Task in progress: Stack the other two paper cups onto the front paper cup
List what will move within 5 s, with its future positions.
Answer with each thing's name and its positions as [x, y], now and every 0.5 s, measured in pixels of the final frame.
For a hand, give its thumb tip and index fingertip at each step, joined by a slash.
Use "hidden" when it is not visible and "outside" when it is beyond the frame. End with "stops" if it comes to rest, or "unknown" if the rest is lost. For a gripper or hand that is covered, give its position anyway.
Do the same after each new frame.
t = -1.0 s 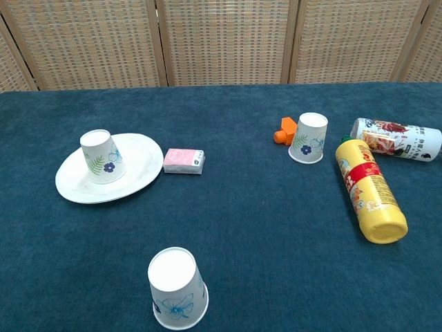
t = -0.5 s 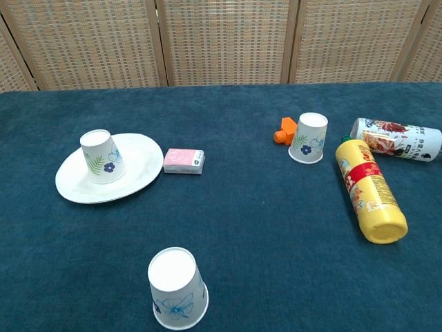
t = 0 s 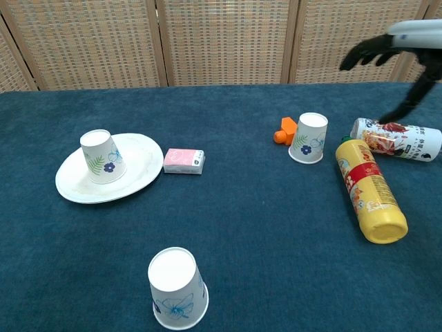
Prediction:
white floral paper cup: [308, 139] [308, 139] [306, 136] [285, 134] [242, 167] [199, 225] [170, 248] [167, 258] [172, 284] stops
right robot hand: [380, 122]/[340, 69] [319, 130]/[300, 98] [302, 131]/[291, 110] [286, 127]/[274, 110] [251, 167]/[223, 142] [206, 235]/[169, 207] [169, 260]/[134, 232] [174, 261]/[125, 221] [243, 229]/[145, 149] [363, 134]/[290, 72] outside

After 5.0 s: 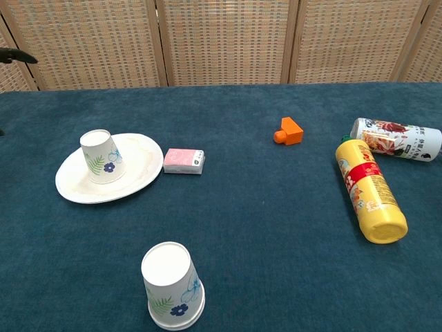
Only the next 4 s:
white floral paper cup: [103, 157] [103, 157] [102, 156] [103, 146] [112, 132] [119, 193] [142, 232] [159, 252] [164, 285]
left robot hand: [3, 133]/[37, 62] [75, 152]/[107, 109] [91, 153]/[108, 126] [90, 142]/[102, 116] [88, 126]/[109, 93] [78, 183]/[125, 141] [105, 228]/[154, 185] [126, 251]/[175, 212] [123, 264]/[233, 172]

